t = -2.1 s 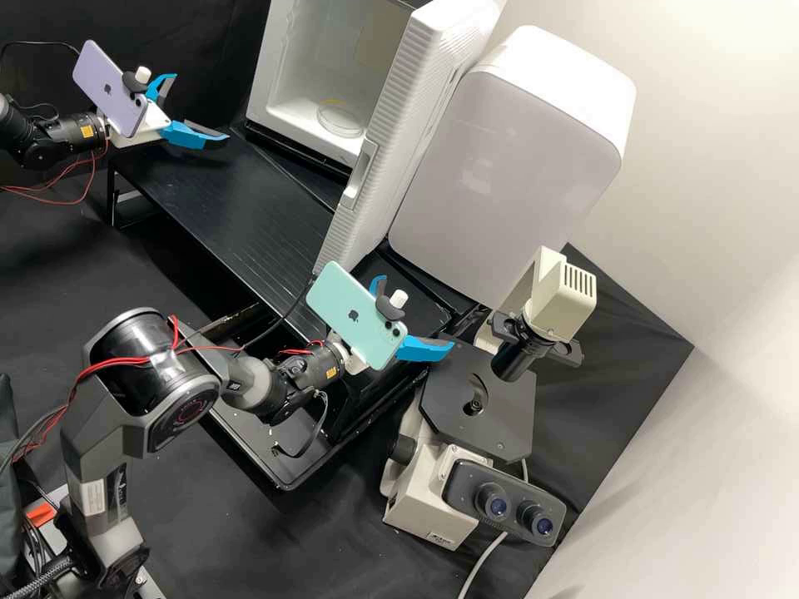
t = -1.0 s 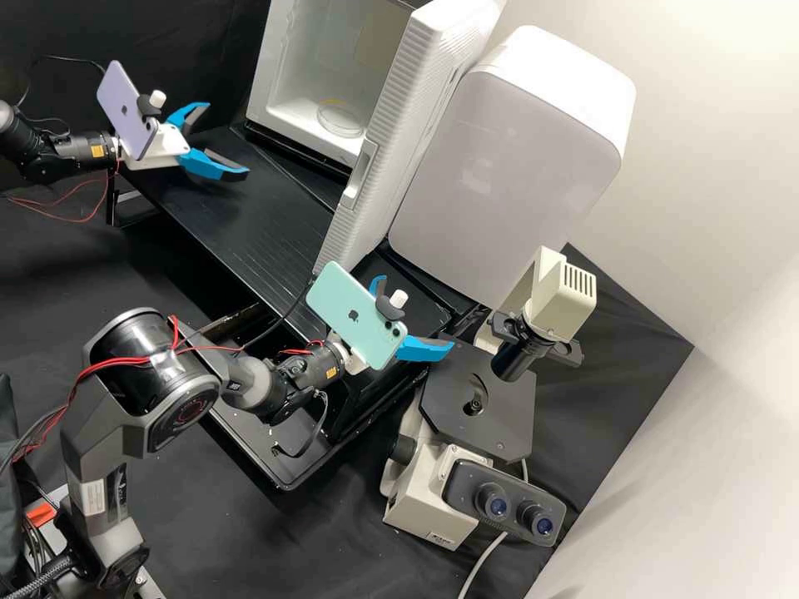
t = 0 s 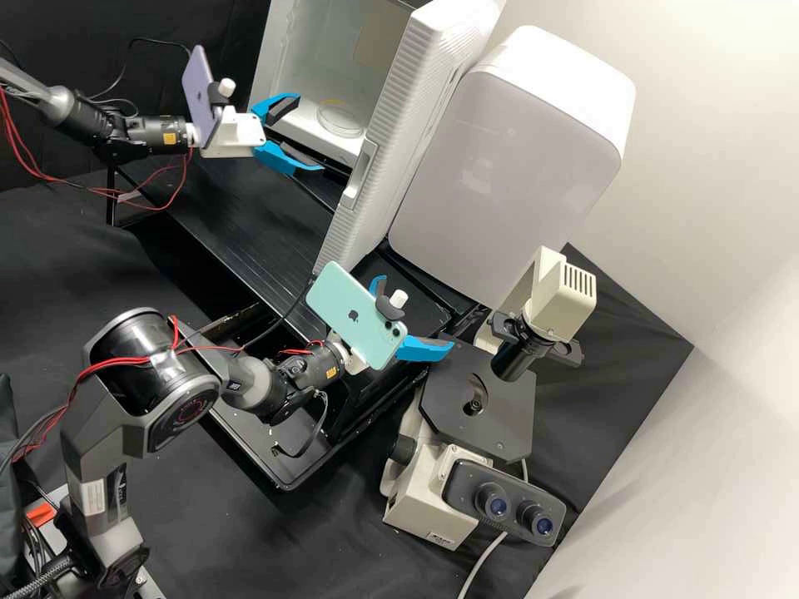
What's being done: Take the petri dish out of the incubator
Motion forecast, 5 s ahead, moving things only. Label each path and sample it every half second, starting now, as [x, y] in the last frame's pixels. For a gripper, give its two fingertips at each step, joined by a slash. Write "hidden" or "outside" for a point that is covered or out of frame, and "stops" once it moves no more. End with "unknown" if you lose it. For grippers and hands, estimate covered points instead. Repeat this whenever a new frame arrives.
left gripper: [301, 96]/[325, 167] [306, 85]/[339, 148] [310, 74]/[352, 129] [314, 67]/[362, 115] [311, 74]/[361, 121] [311, 86]/[360, 131] [315, 88]/[364, 132] [319, 90]/[367, 133] stops

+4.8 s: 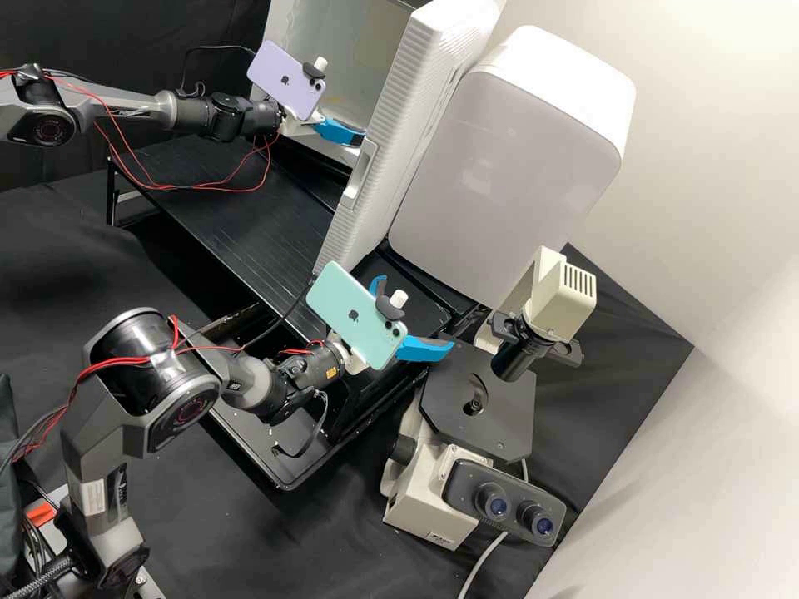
clear petri dish: [341, 119] [341, 119] [341, 119] [341, 119] [343, 119] [345, 118] [347, 117] [345, 118] [336, 122] [332, 133] [319, 145]
left gripper: [321, 92]/[368, 135] [321, 93]/[368, 135] [322, 94]/[368, 136] [323, 95]/[368, 136] [328, 97]/[369, 134] [334, 100]/[370, 132] [337, 102]/[370, 130] [335, 103]/[368, 131] [326, 106]/[359, 134] [321, 111]/[354, 151] [309, 120]/[341, 163]

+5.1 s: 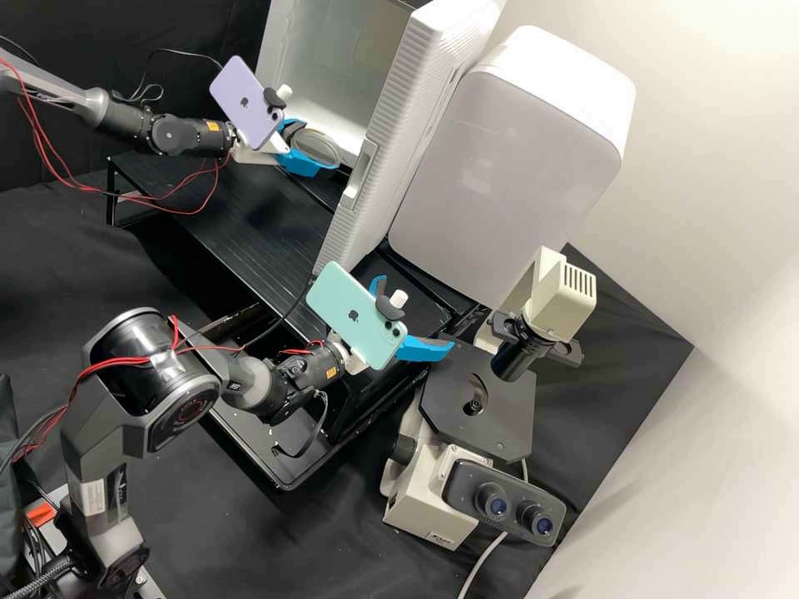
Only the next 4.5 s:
clear petri dish: [316, 147] [287, 163] [256, 176] [242, 188] [236, 191] [243, 205] stops
left gripper: [306, 122]/[338, 165] [278, 136]/[308, 181] [247, 148]/[276, 195] [235, 161]/[261, 210] [228, 163]/[255, 212] [242, 175]/[260, 226] [237, 183]/[257, 231] [239, 183]/[259, 231] [239, 174]/[261, 229] [238, 153]/[264, 223]

